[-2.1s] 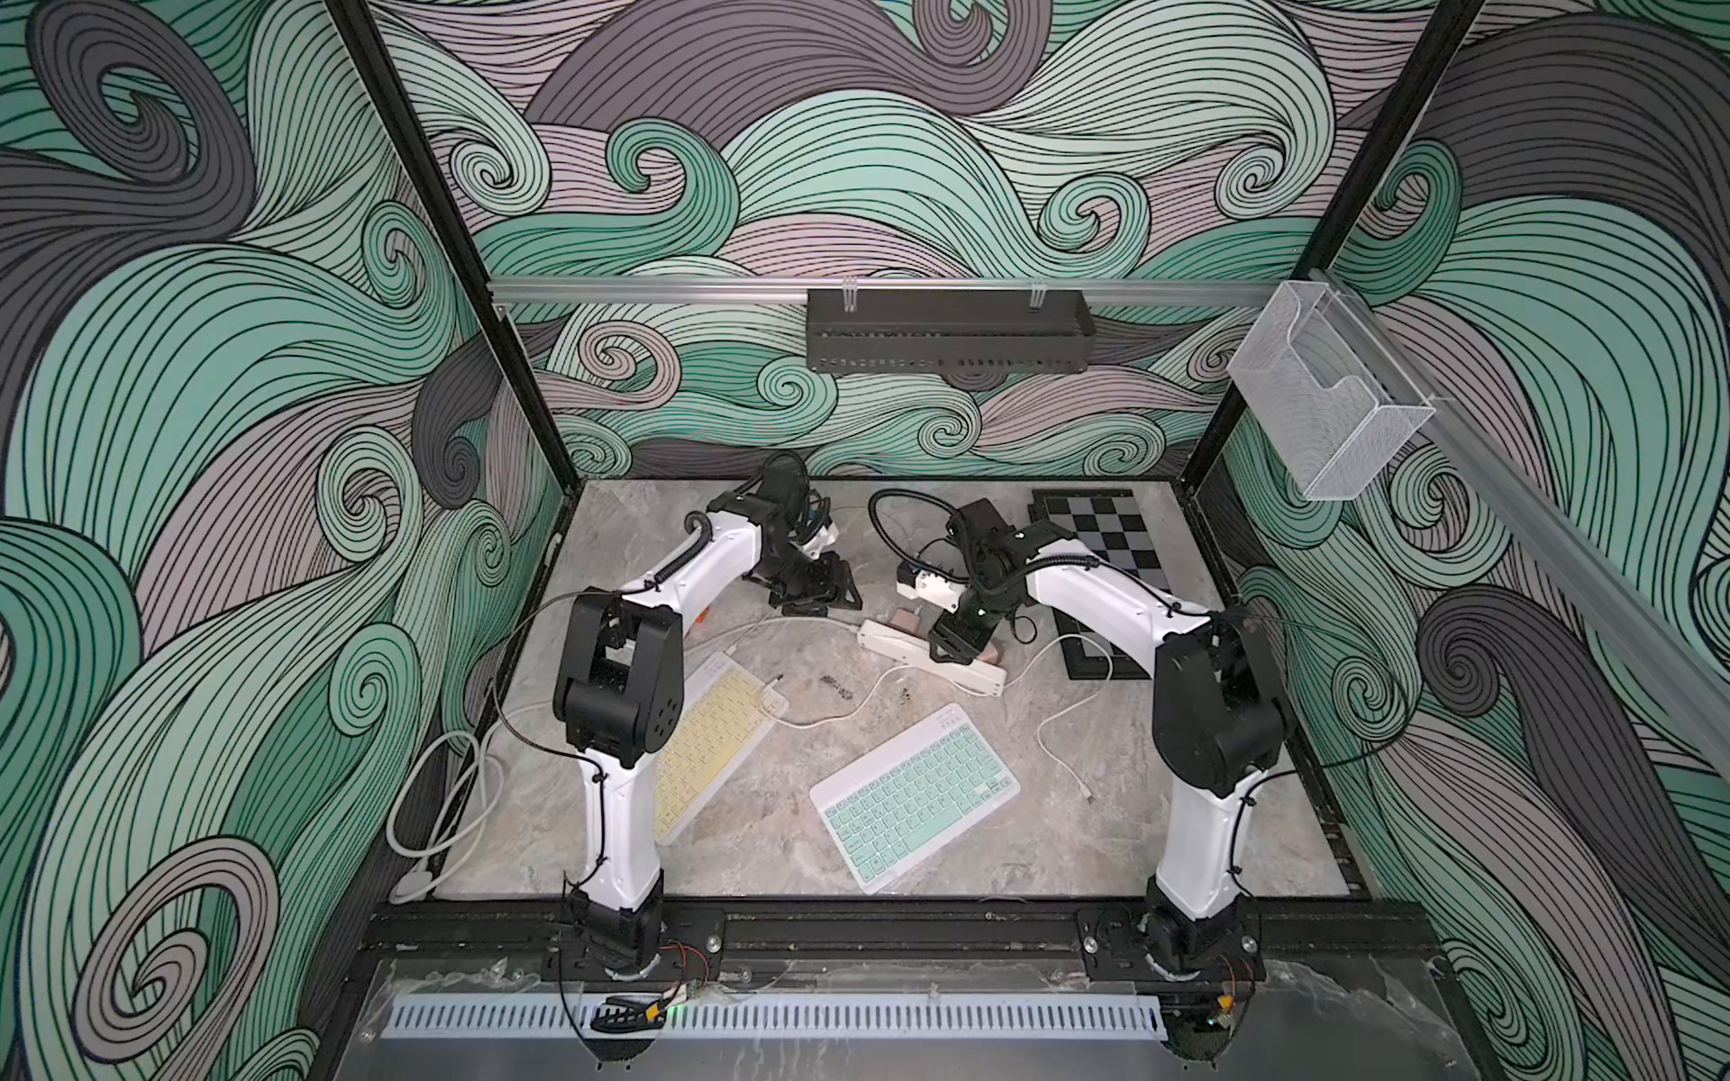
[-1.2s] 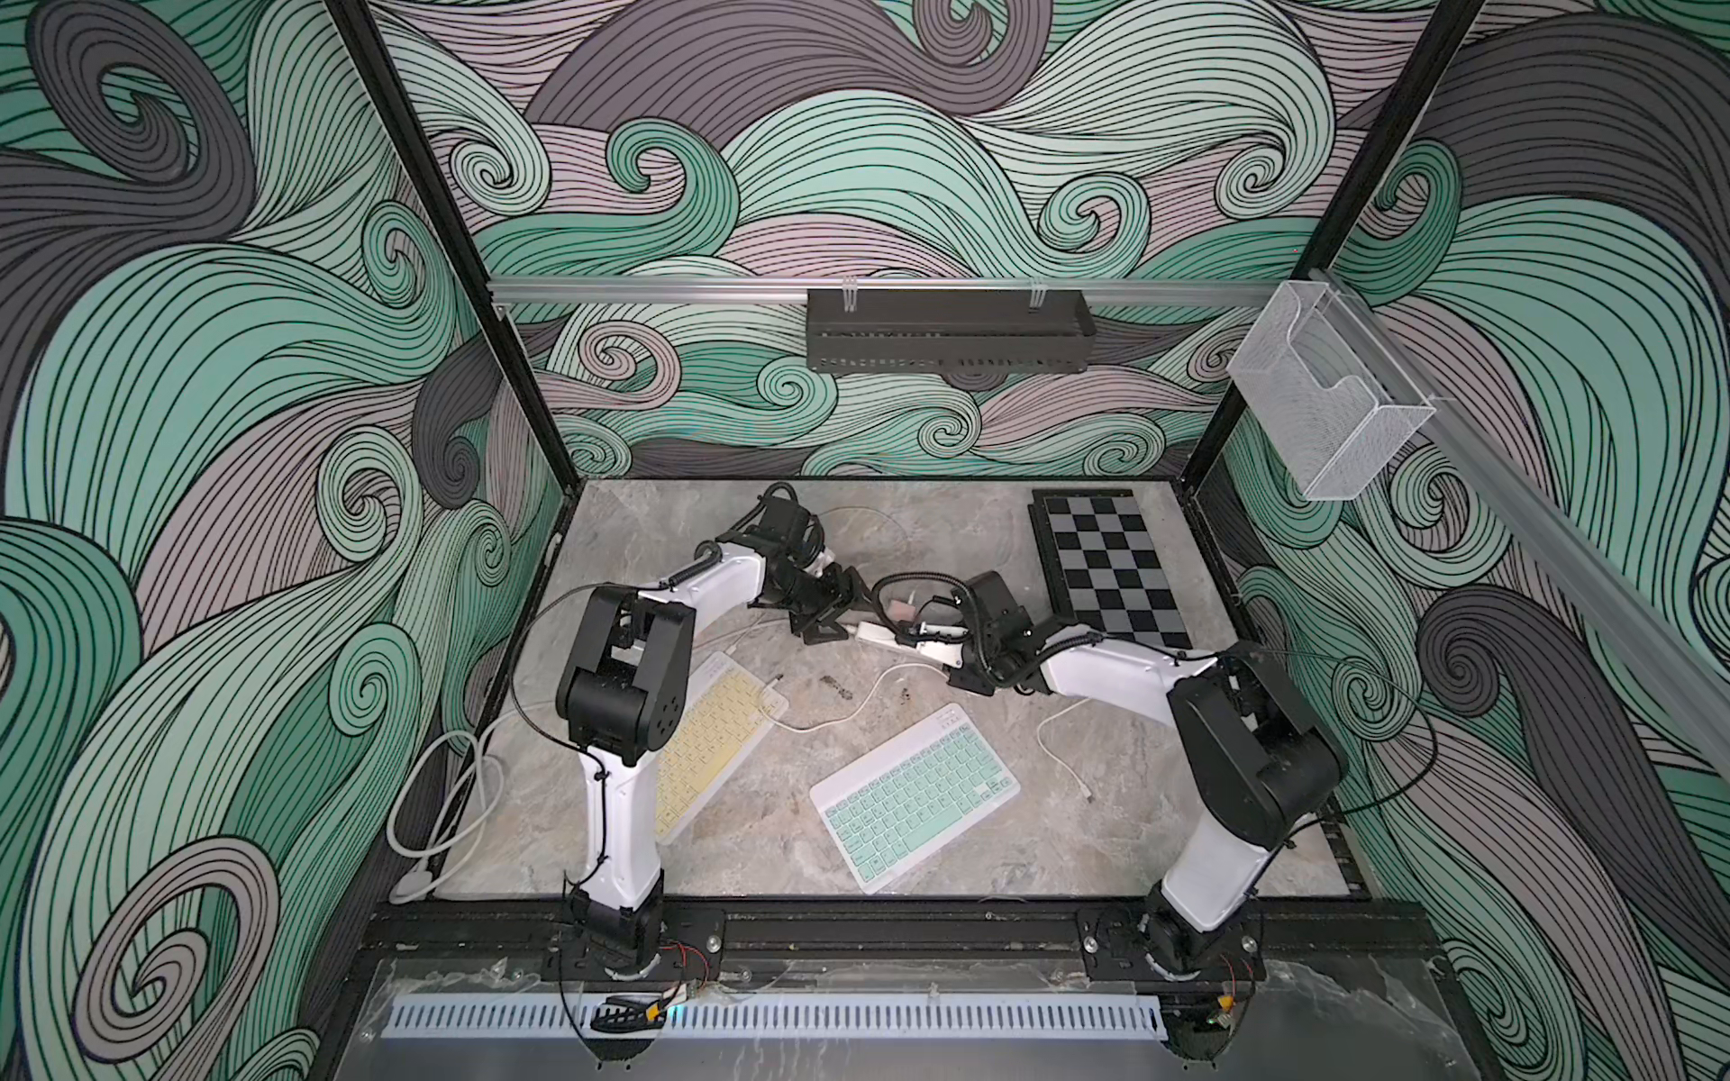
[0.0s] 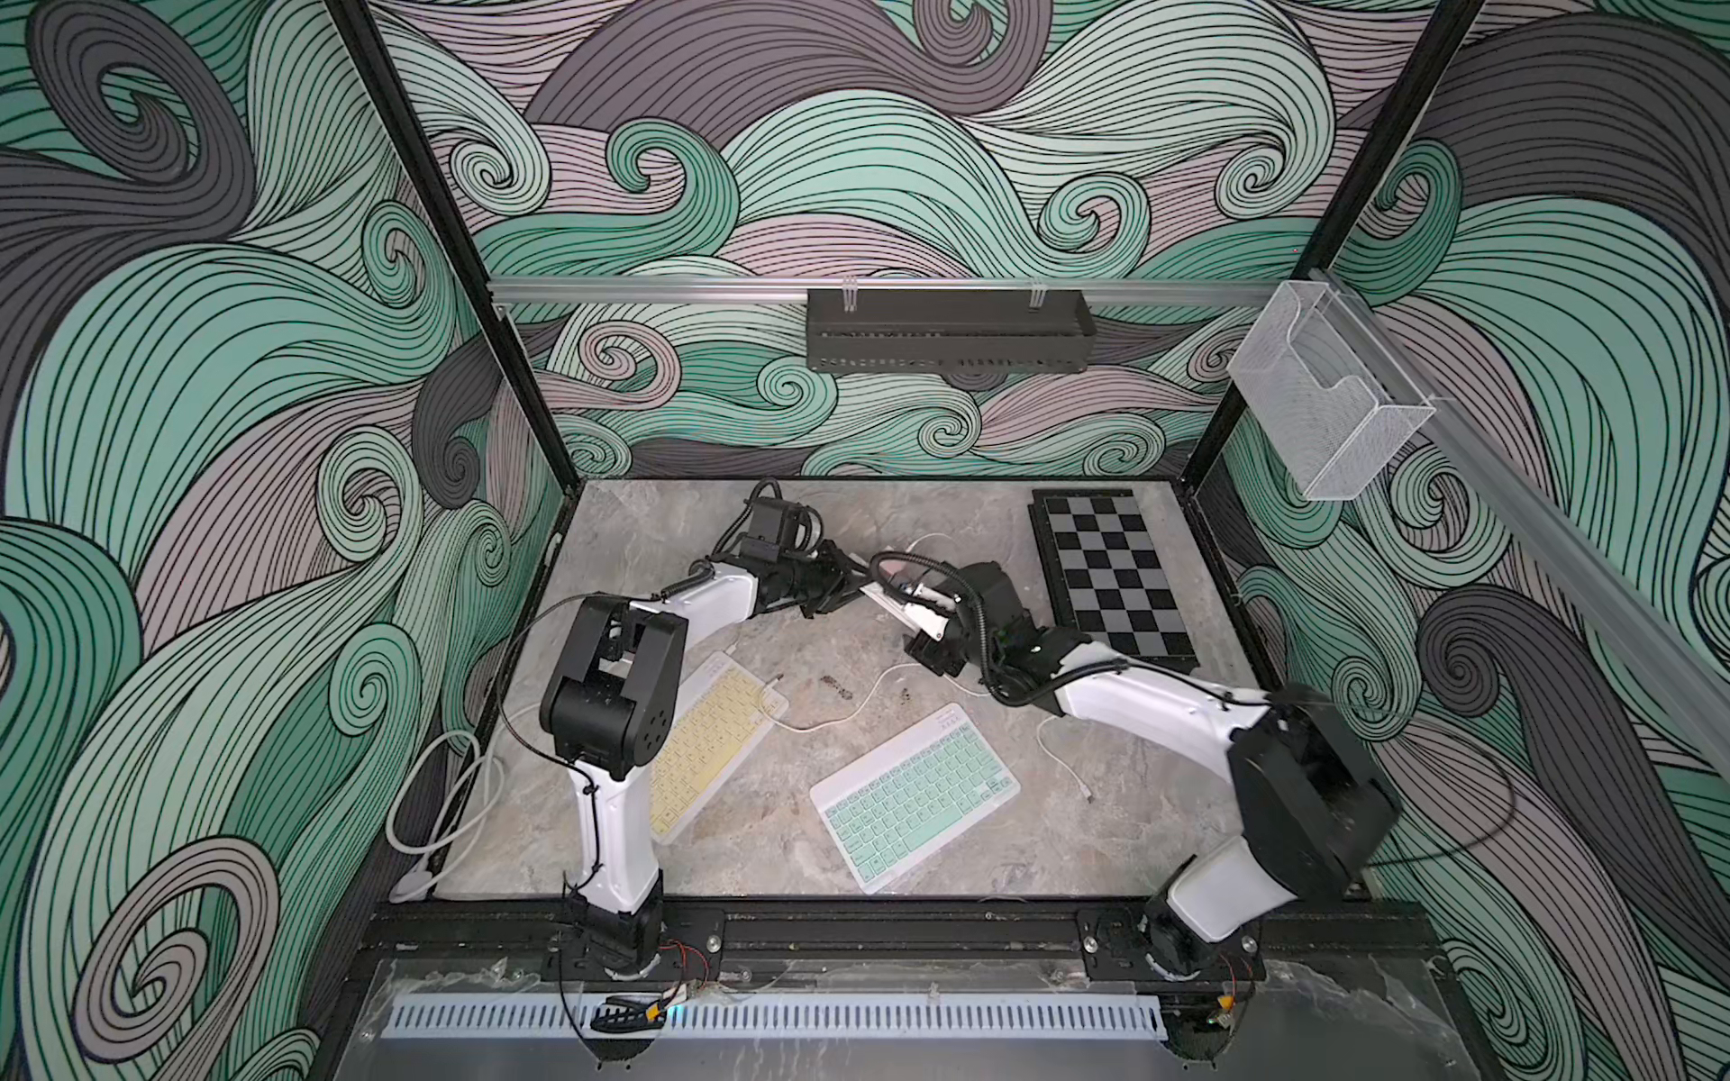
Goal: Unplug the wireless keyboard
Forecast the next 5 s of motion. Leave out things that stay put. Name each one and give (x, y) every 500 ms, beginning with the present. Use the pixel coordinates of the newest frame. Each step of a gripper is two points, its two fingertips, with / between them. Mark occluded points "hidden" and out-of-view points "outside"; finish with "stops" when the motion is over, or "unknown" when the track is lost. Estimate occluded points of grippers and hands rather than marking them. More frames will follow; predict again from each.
pink charger plug: (895, 568) (898, 565) (905, 562) (914, 562) (918, 573) (926, 570) stops
robot's left gripper: (866, 588)/(874, 578) (871, 588)/(880, 581) (879, 586)/(886, 578) (885, 588)/(892, 580) (883, 594)/(890, 585) (879, 598)/(887, 590) (842, 589)/(843, 587) (858, 571)/(875, 548) (884, 548)/(901, 528) (890, 553)/(898, 545) (883, 563)/(893, 553)
robot's right gripper: (908, 632)/(934, 592) (920, 594)/(942, 580) (908, 591)/(930, 586) (901, 564)/(918, 563) (903, 565)/(912, 563) (910, 566)/(919, 566) (930, 547)/(940, 544) (925, 544)/(934, 539) (913, 543)/(923, 539) stops

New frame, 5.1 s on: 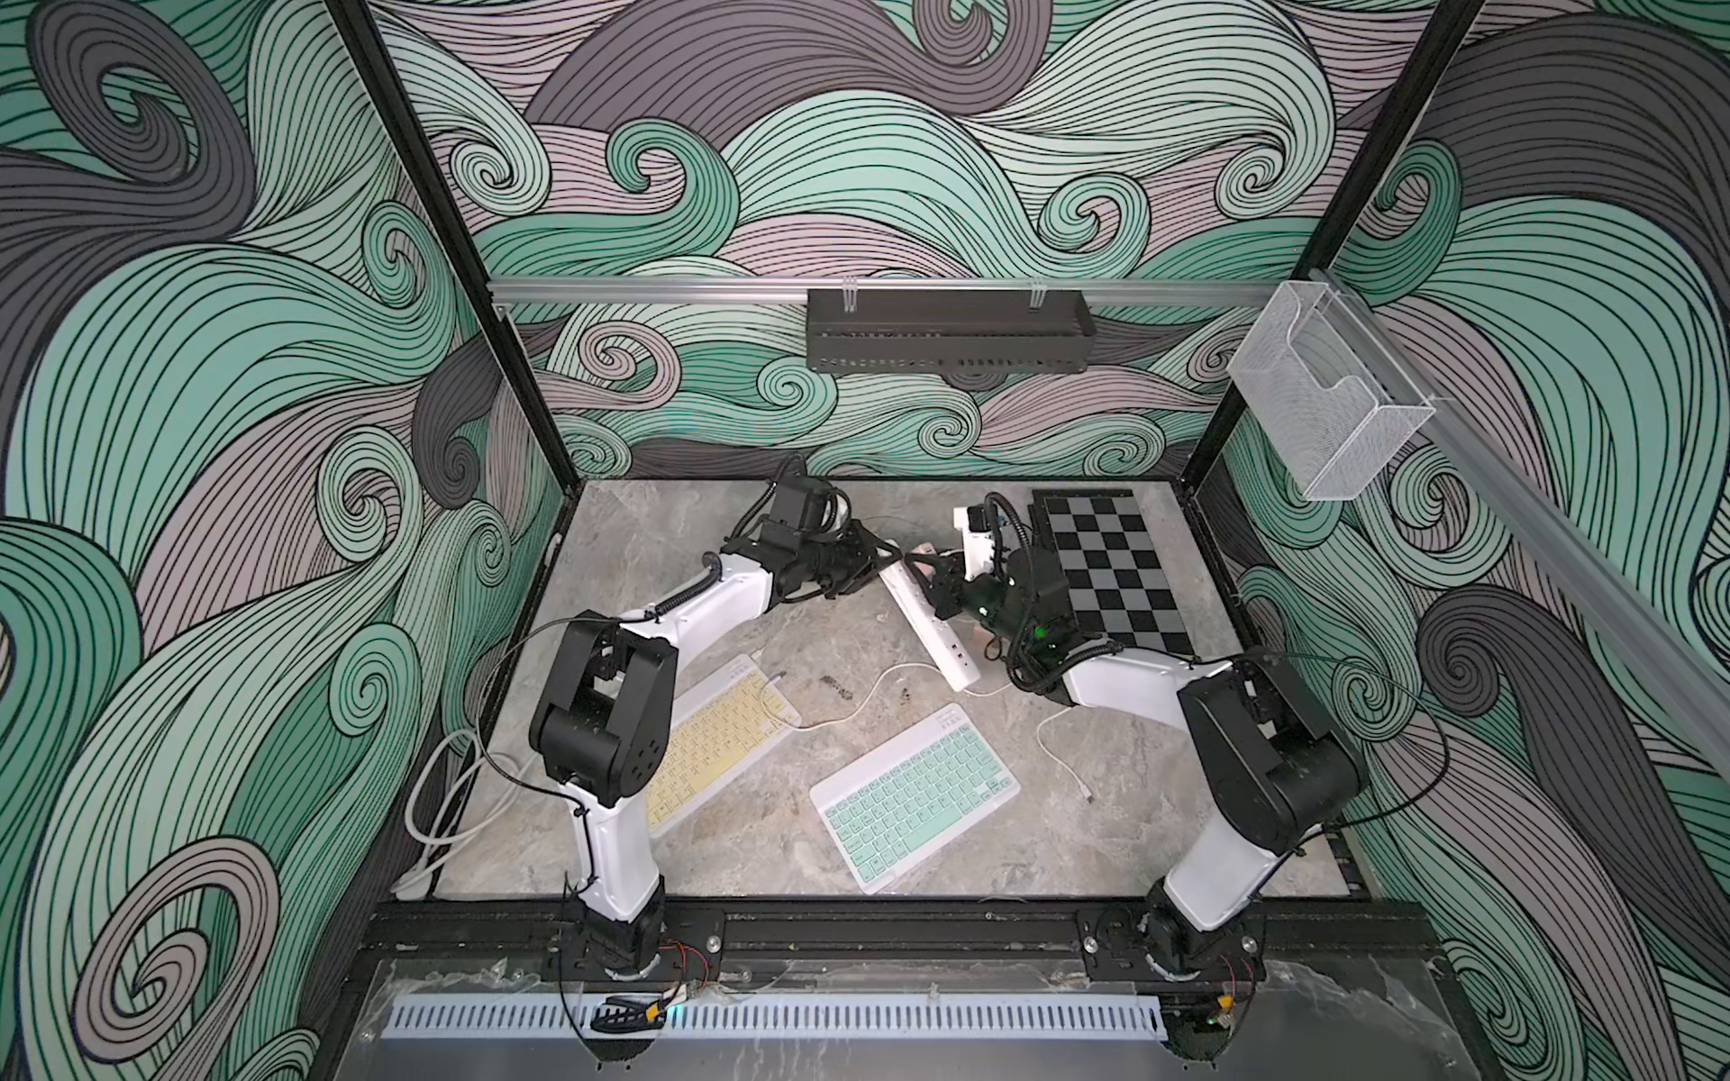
white power strip: (930, 624) (916, 631) (889, 616) (881, 609) (883, 626) stops
pink charger plug: (925, 562) (945, 543) (953, 544) (945, 561) (935, 559) (929, 559) (911, 600) (878, 677) (866, 695) stops
thin white charging cable: (835, 557) (839, 551) (838, 547) (833, 549) (828, 549) (823, 549) (822, 556) (820, 570) (815, 578) stops
robot's left gripper: (884, 565)/(894, 555) (856, 591)/(867, 581) (847, 574)/(857, 564) (833, 560)/(839, 549) (831, 593)/(846, 567) (896, 571)/(904, 556) (879, 585)/(889, 571) (797, 590)/(815, 573) (796, 638)/(818, 623) (820, 665)/(845, 654) (819, 679)/(845, 668)
robot's right gripper: (912, 552)/(924, 548) (924, 535)/(936, 526) (943, 529)/(952, 524) (927, 552)/(934, 548) (916, 560)/(922, 561) (913, 546)/(916, 553) (910, 571)/(915, 578) (865, 668)/(876, 674) (871, 682)/(894, 692) (866, 649)/(888, 652) (876, 673)/(888, 675)

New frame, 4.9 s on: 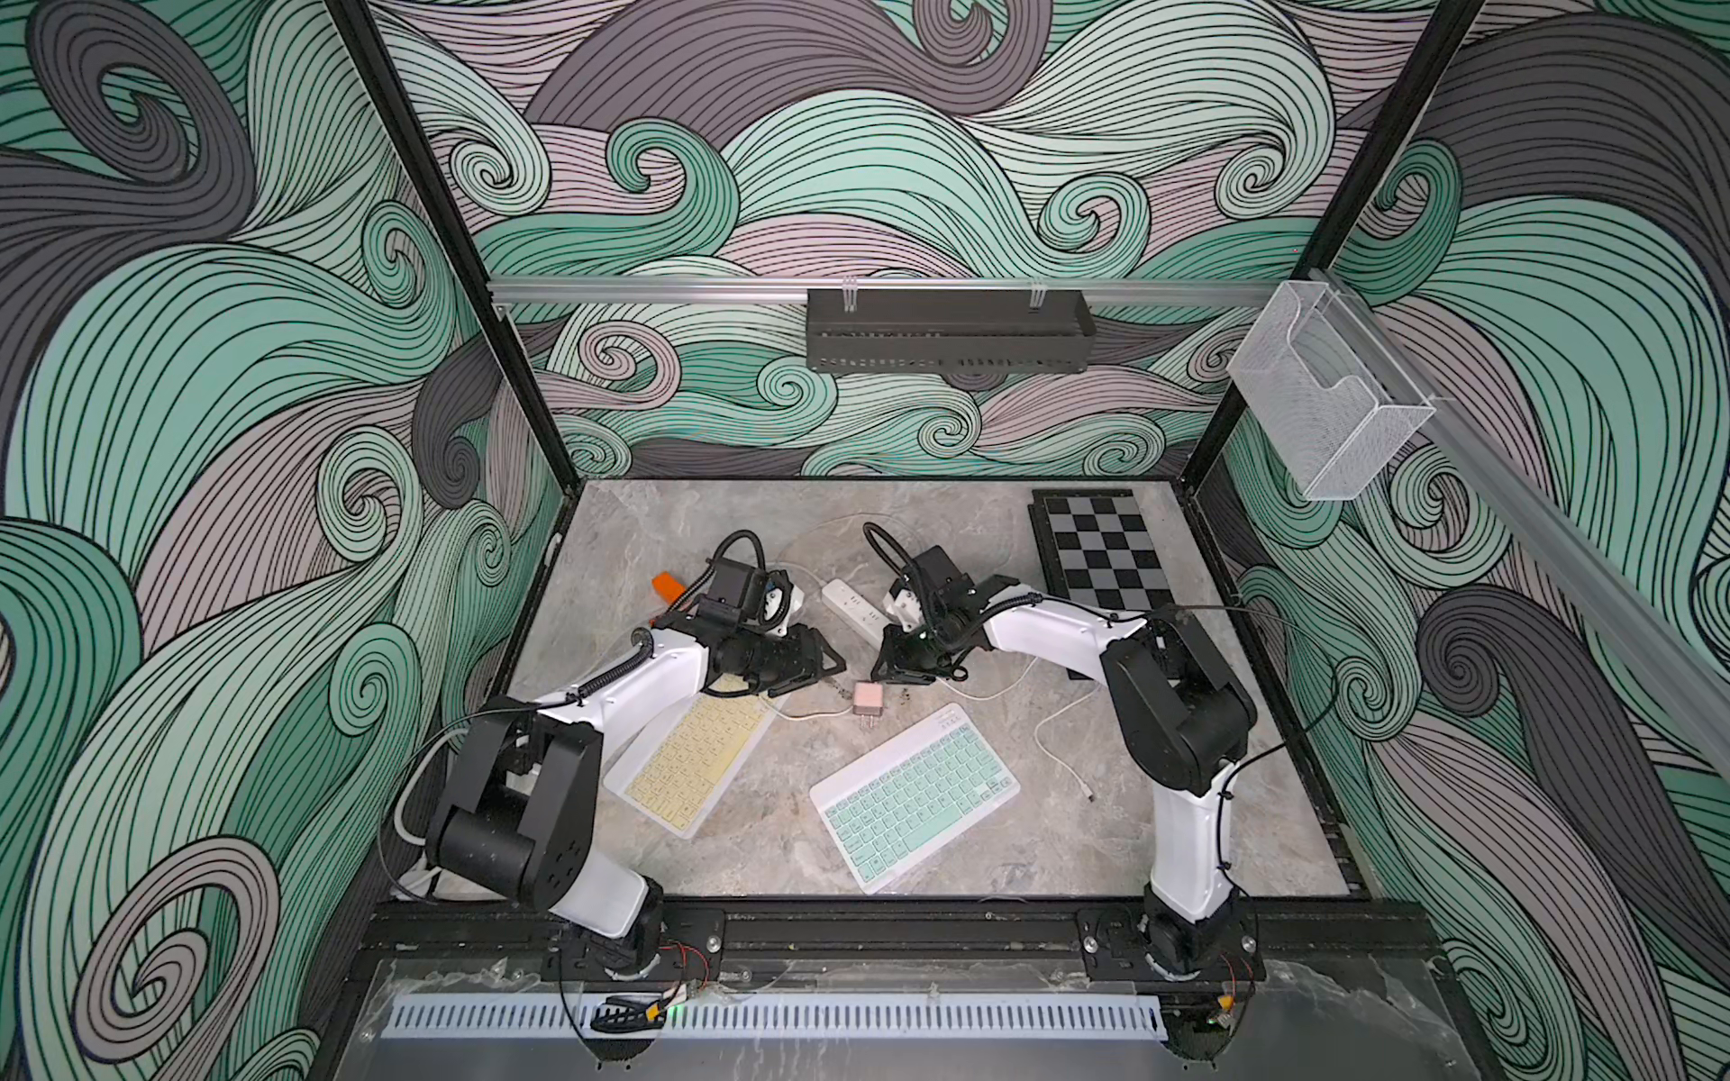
pink charger plug: (868, 697) (868, 697) (865, 680) (861, 661) (853, 638) (851, 616) (838, 647) (829, 646) (829, 638) (837, 643) (843, 646)
robot's left gripper: (818, 678)/(843, 667) (821, 680)/(847, 670) (823, 680)/(851, 669) (842, 667)/(875, 662) (853, 645)/(866, 645) (848, 615)/(863, 616) (833, 631)/(849, 630) (818, 631)/(834, 627) (831, 637)/(846, 632) (831, 638)/(856, 629) (740, 616)/(769, 603)
robot's right gripper: (876, 673)/(888, 675) (870, 659)/(887, 662) (875, 668)/(877, 669) (861, 630)/(863, 630) (853, 624)/(856, 625) (853, 586)/(855, 587) (862, 573)/(864, 574) (893, 547)/(903, 554) (900, 581)/(922, 596) (900, 584)/(920, 594) (865, 609)/(887, 612)

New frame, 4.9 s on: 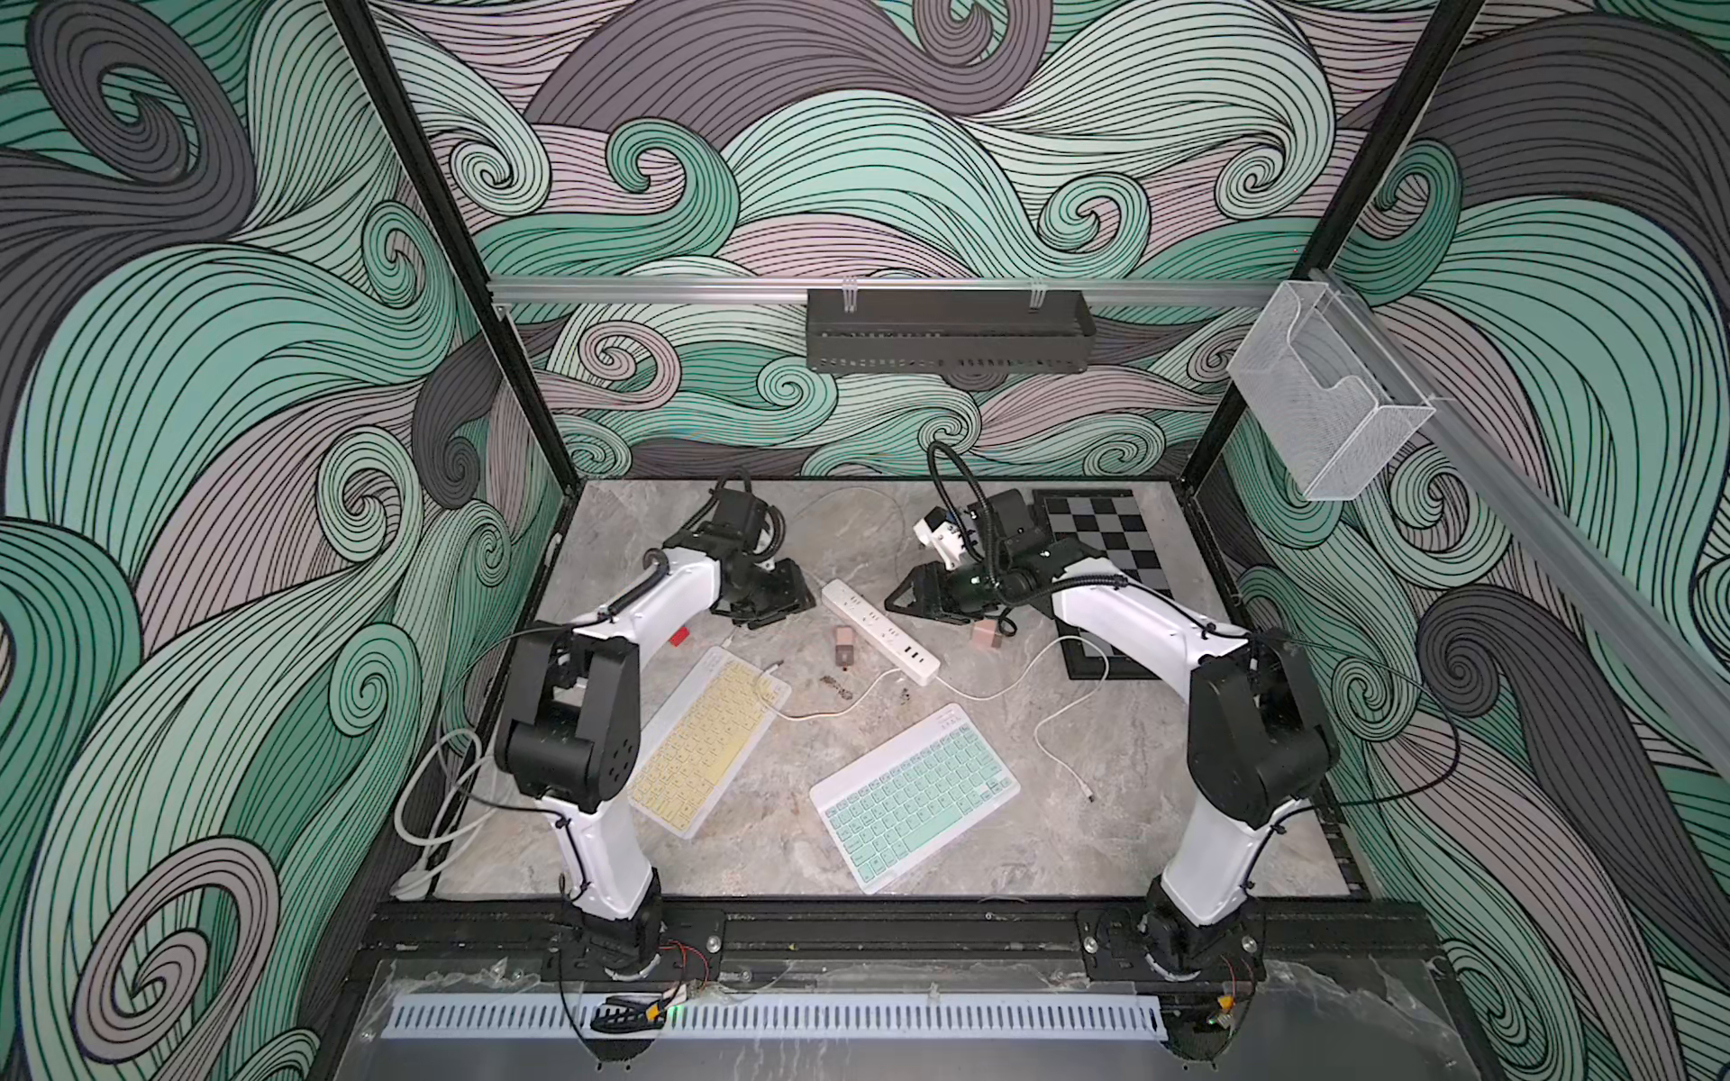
robot's left gripper: (784, 615)/(812, 604) (677, 675)/(701, 652) (651, 650)/(672, 625) (719, 611)/(750, 589) (739, 579)/(772, 561) (769, 599)/(793, 573) (732, 567)/(762, 542) (705, 594)/(735, 571) (704, 588)/(726, 560) (711, 562)/(722, 522) (797, 577)/(811, 539)
robot's right gripper: (887, 604)/(908, 608) (767, 616)/(792, 621) (744, 622)/(769, 629) (807, 602)/(830, 613) (843, 609)/(860, 619) (880, 602)/(901, 606) (951, 636)/(976, 637) (980, 640)/(1007, 640) (990, 654)/(1017, 652) (1005, 556)/(1023, 558) (988, 552)/(1003, 551)

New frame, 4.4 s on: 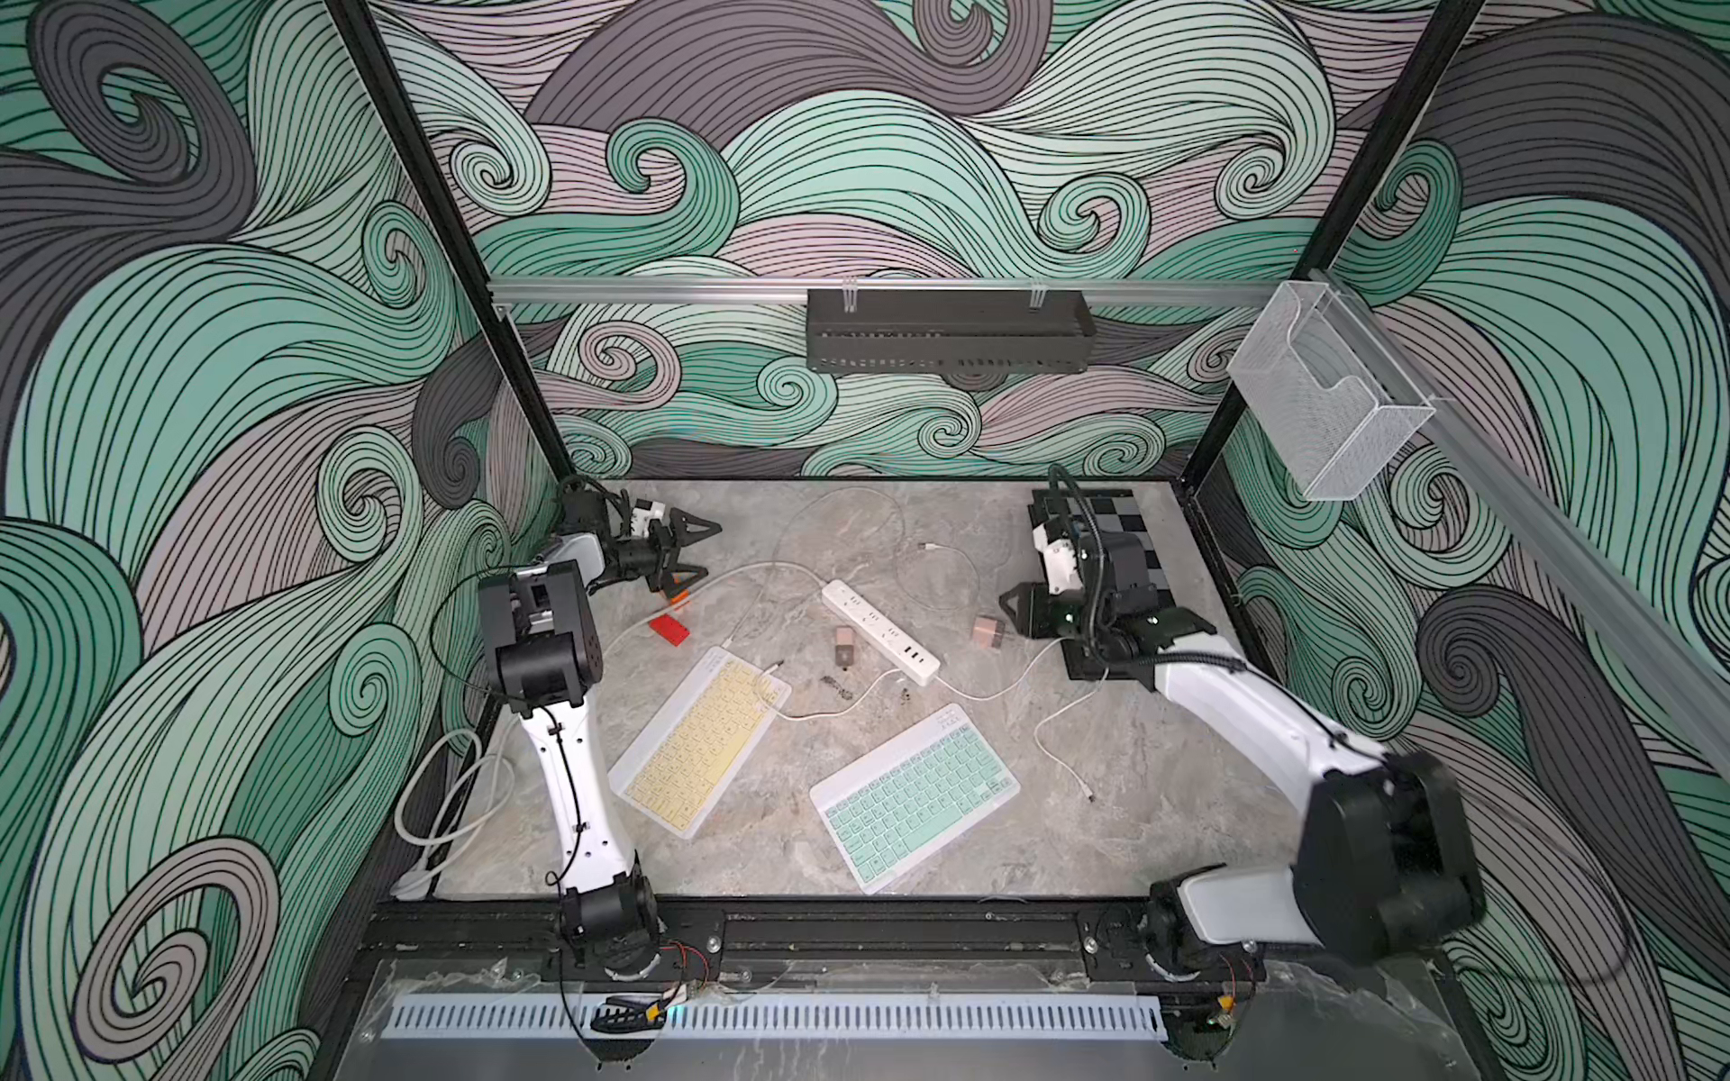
yellow wireless keyboard: (697, 743) (697, 743) (697, 743) (697, 743) (703, 739) (721, 709) (735, 686) (742, 678) (762, 669) (787, 647) (789, 651)
thin white charging cable: (816, 551) (816, 551) (816, 551) (816, 551) (816, 549) (821, 531) (826, 519) (833, 516) (848, 514) (870, 508) (870, 508)
robot's left gripper: (707, 570)/(719, 529) (768, 565)/(779, 527) (714, 555)/(749, 524) (740, 613)/(774, 592) (769, 611)/(771, 610) (773, 531)/(774, 530) (785, 532)/(786, 530) (787, 529)/(788, 528) (732, 586)/(756, 554) (756, 604)/(771, 588) (777, 587)/(778, 585)
robot's right gripper: (1003, 597)/(1026, 596) (990, 559)/(1004, 558) (999, 550)/(1019, 549) (993, 563)/(1015, 563) (958, 571)/(978, 572) (810, 604)/(830, 603) (766, 580)/(783, 577) (765, 577)/(767, 577) (788, 574)/(789, 574) (805, 551)/(806, 552) (809, 543)/(813, 548)

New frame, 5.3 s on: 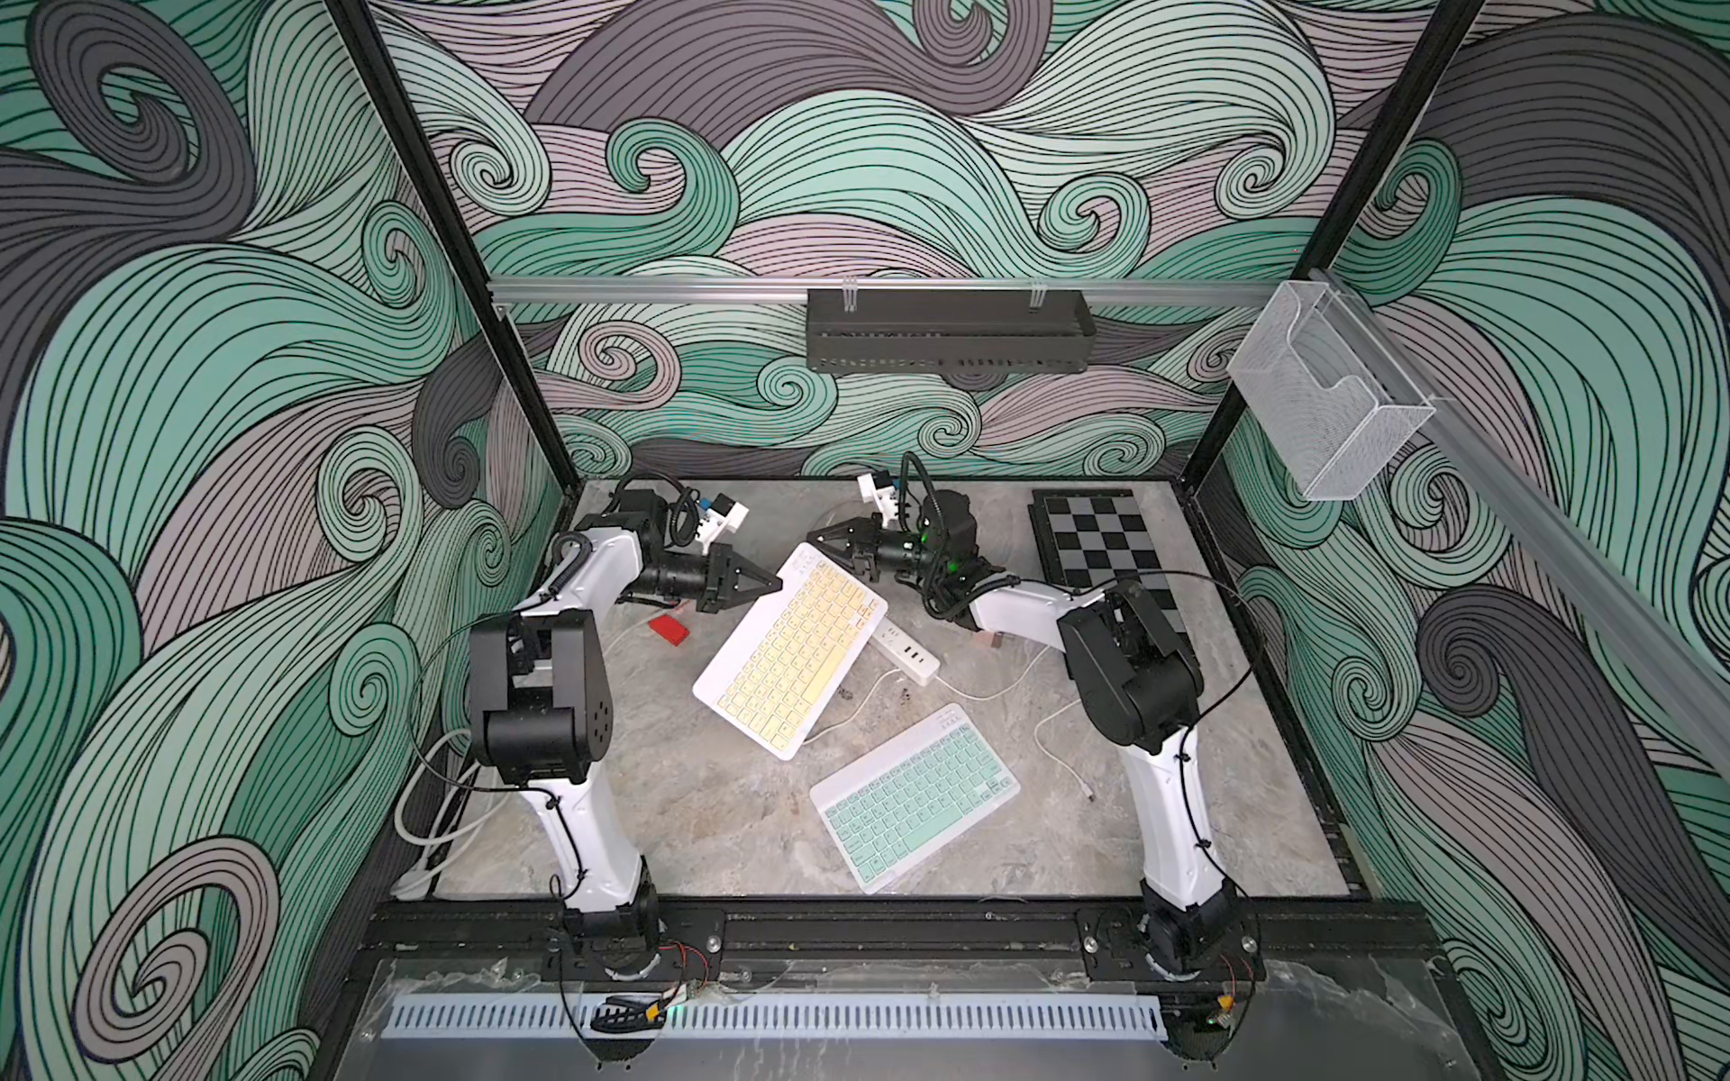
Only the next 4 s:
yellow wireless keyboard: (789, 651) (785, 658) (776, 672) (762, 697) stops
robot's left gripper: (778, 587)/(779, 586) (781, 590)/(782, 588) (754, 616)/(756, 614) (700, 639)/(740, 611) (635, 662)/(698, 651) (616, 641)/(677, 626) (619, 636)/(679, 623) (623, 632)/(683, 620) (629, 622)/(691, 613)
robot's right gripper: (812, 539)/(813, 540) (821, 533)/(822, 534) (938, 447)/(939, 448) (941, 546)/(983, 562) (1042, 623)/(1101, 612) (1086, 592)/(1150, 585) (1094, 588)/(1160, 583) (1083, 599)/(1147, 592) (1059, 621)/(1118, 612)

